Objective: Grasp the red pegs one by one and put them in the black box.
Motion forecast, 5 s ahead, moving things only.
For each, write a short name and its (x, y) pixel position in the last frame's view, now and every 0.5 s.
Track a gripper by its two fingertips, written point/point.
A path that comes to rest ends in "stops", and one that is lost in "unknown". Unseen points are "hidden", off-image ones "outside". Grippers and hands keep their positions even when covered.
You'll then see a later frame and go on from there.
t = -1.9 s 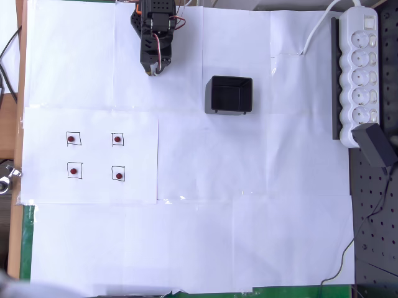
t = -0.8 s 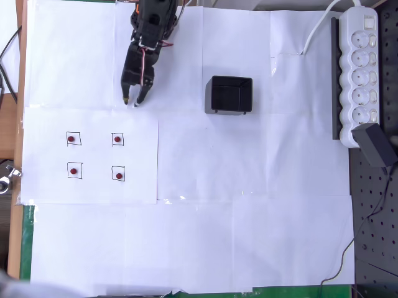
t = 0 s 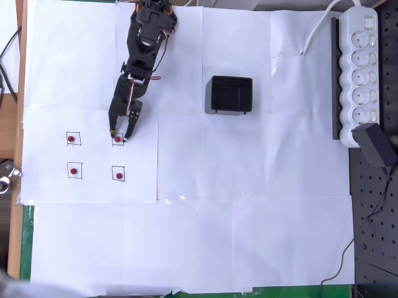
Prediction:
red peg: (117, 139) (118, 140) hidden (228, 101) (220, 103) (216, 104) (216, 104) (216, 104) (216, 104) hidden (216, 104)
red peg: (119, 176) (119, 176) (119, 176) (119, 176) (119, 176) (119, 176) (119, 176) (119, 176) (116, 176) (187, 126) hidden
black robot gripper: (113, 137)/(123, 141) (114, 140)/(122, 141) (193, 99)/(200, 99) (225, 99)/(231, 97) (169, 110)/(185, 108) (127, 129)/(147, 131) (115, 156)/(133, 160) (111, 171)/(128, 176) (110, 176)/(120, 178) (183, 125)/(190, 125) (215, 104)/(226, 100)

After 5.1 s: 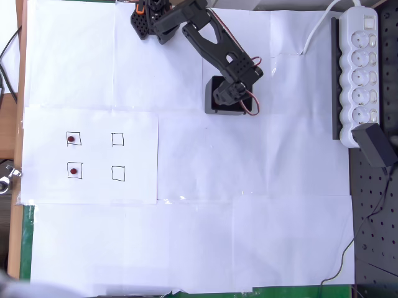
red peg: (71, 138) (71, 138) (71, 138) (71, 138) (71, 138) (70, 138) hidden hidden hidden (220, 106) (220, 106)
black robot gripper: (218, 102)/(231, 97) (128, 106)/(146, 107) (83, 123)/(99, 133) (70, 133)/(85, 144) (66, 136)/(77, 144) (66, 136)/(73, 141) (117, 126)/(125, 127) (181, 112)/(190, 110) (206, 107)/(222, 102) (142, 129)/(161, 129) (77, 147)/(89, 154)

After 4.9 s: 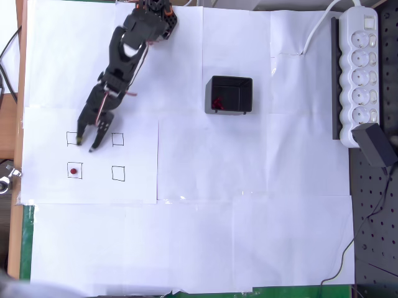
red peg: (73, 171) (73, 171) (74, 171) (101, 161) (166, 132) (231, 104) (226, 102) (223, 100) stops
black robot gripper: (79, 145)/(90, 151) (71, 158)/(84, 164) (68, 168)/(79, 172) (96, 160)/(105, 163) (161, 133)/(170, 133) (225, 106)/(234, 103) (219, 107)/(232, 103) (189, 99)/(200, 95) (149, 81)/(154, 80) (149, 75)/(155, 74) (149, 75)/(155, 74)

